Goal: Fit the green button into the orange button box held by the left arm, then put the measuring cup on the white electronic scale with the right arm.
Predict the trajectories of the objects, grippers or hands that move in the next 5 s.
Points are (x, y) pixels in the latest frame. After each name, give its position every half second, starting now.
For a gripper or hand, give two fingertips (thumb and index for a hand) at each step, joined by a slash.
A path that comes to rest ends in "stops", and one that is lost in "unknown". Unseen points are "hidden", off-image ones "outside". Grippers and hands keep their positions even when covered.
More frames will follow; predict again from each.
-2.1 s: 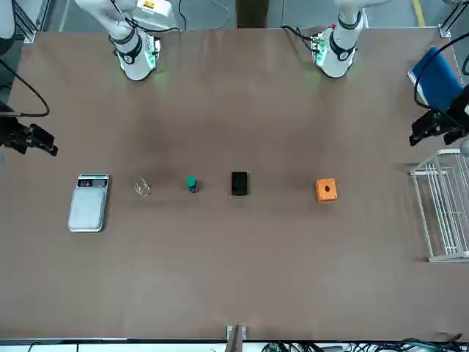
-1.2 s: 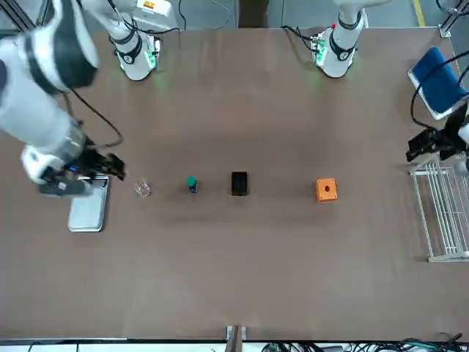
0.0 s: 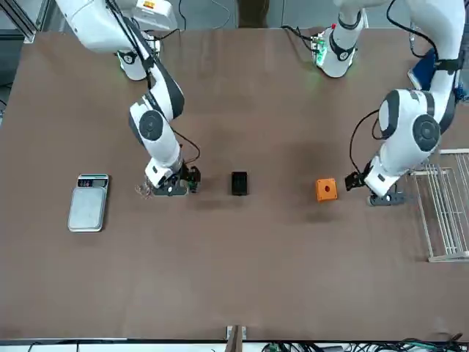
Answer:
orange button box: (326, 190) (326, 190) (326, 190) (326, 190) (326, 190) (326, 190) (326, 190) (326, 191) (330, 194) (334, 197) (339, 199)
left gripper: (196, 191)/(179, 190) (198, 187)/(183, 187) (200, 186)/(186, 186) (199, 186)/(186, 186) (197, 187)/(188, 187) (196, 187)/(188, 187) (199, 187)/(191, 187) (204, 186)/(196, 186) (221, 180)/(213, 180) (231, 179)/(223, 179) (239, 179)/(231, 179)
right gripper: (347, 190)/(369, 188) (335, 194)/(355, 192) (324, 193)/(343, 191) (319, 191)/(338, 189) (317, 191)/(337, 189) (316, 190)/(336, 189) (316, 190)/(336, 188) (316, 190)/(336, 188) (319, 193)/(339, 191) (323, 195)/(344, 194) (328, 197)/(348, 196)

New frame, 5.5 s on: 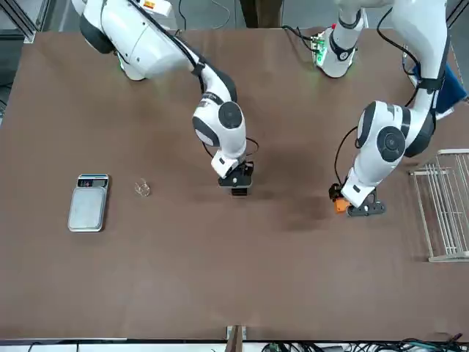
orange button box: (344, 201) (344, 201) (343, 202) (340, 203) (338, 204) (335, 205) (325, 205) (311, 203) (278, 193) (263, 187) (253, 182)
left gripper: (246, 180)/(238, 180) (246, 181)/(238, 181) (246, 181)/(238, 181) (245, 182)/(237, 182) (244, 182)/(236, 182) (247, 182)/(233, 182) (237, 186)/(220, 185) (218, 192)/(198, 190) (161, 177)/(134, 175) (117, 163)/(87, 161) (79, 151)/(47, 148)
right gripper: (332, 199)/(353, 198) (332, 200)/(353, 198) (331, 200)/(352, 199) (328, 201)/(350, 199) (326, 202)/(348, 200) (323, 203)/(345, 201) (313, 202)/(335, 201) (299, 201)/(321, 200) (266, 190)/(288, 189) (251, 184)/(273, 184) (242, 181)/(263, 180)

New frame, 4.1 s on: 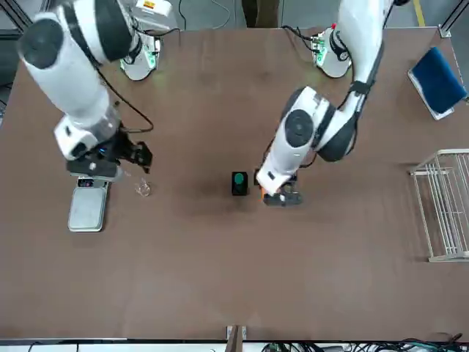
orange button box: (270, 190) (261, 186) (251, 181) (243, 178) (241, 177) (240, 179) stops
left gripper: (148, 173)/(119, 171) (109, 161)/(79, 158) (71, 148)/(39, 145) (66, 155)/(34, 154) (111, 176)/(85, 176) (139, 185)/(118, 184) (150, 189)/(132, 188) (152, 190)/(135, 189) stops
right gripper: (259, 187)/(281, 186) (249, 184)/(271, 183) (240, 180)/(261, 180) (233, 177)/(254, 177) (230, 177)/(252, 176) (230, 178)/(251, 177) stops

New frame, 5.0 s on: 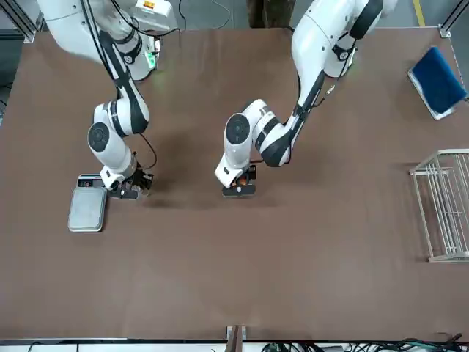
clear measuring cup: (143, 188) (143, 188) (143, 188) (144, 187) (142, 186) (125, 187) (88, 193) (78, 200) (85, 206) stops
left gripper: (149, 189)/(138, 189) (148, 189)/(138, 189) (148, 189)/(138, 189) (148, 188)/(138, 188) (146, 187)/(136, 187) (129, 186)/(119, 186) (93, 190)/(82, 190) (81, 196)/(71, 197) (86, 202)/(76, 203) stops
human hand on the right: outside outside outside outside (277, 10)/(277, 16) (259, 11)/(259, 16) (248, 13)/(248, 19) outside outside outside outside

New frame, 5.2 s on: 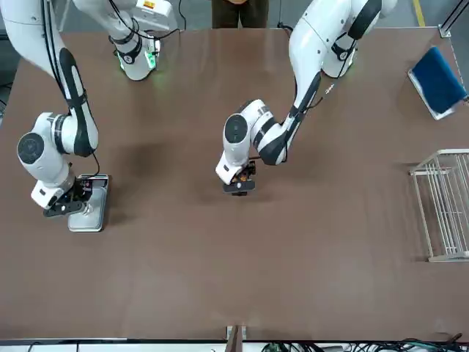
left gripper: (88, 202)/(78, 204) (89, 202)/(78, 204) (90, 202)/(77, 204) (91, 202)/(75, 204) (89, 200)/(71, 201) (85, 194)/(63, 195) (80, 183)/(54, 185) (58, 153)/(25, 159) (51, 151)/(18, 155) (47, 152)/(15, 153) (41, 151)/(9, 152)
human hand on the left: outside (204, 1)/(202, 5) (203, 5)/(201, 9) (202, 7)/(200, 11) (203, 7)/(201, 12) (212, 6)/(210, 10) (227, 1)/(225, 5) outside outside outside outside

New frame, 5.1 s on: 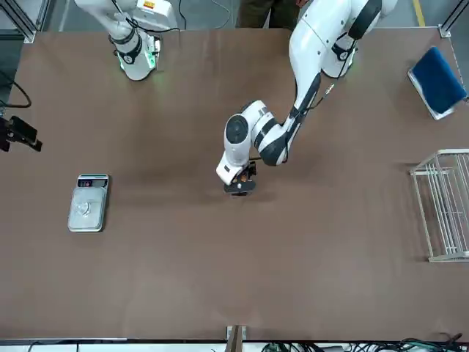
left gripper: (40, 151)/(7, 151) (47, 151)/(14, 152) (48, 147)/(16, 148) (46, 143)/(13, 145) (42, 140)/(10, 141) (41, 135)/(8, 136) (41, 134)/(7, 136) (42, 138)/(8, 139) (47, 141)/(12, 143) (51, 142)/(15, 144) (51, 142)/(15, 144)
human hand on the right: (297, 4)/(300, 7) (295, 5)/(298, 8) (287, 11)/(291, 10) (259, 12)/(263, 14) (230, 10)/(234, 15) (223, 7)/(227, 12) (219, 7)/(224, 12) (237, 7)/(241, 11) (239, 4)/(244, 8) (234, 2)/(239, 6) outside

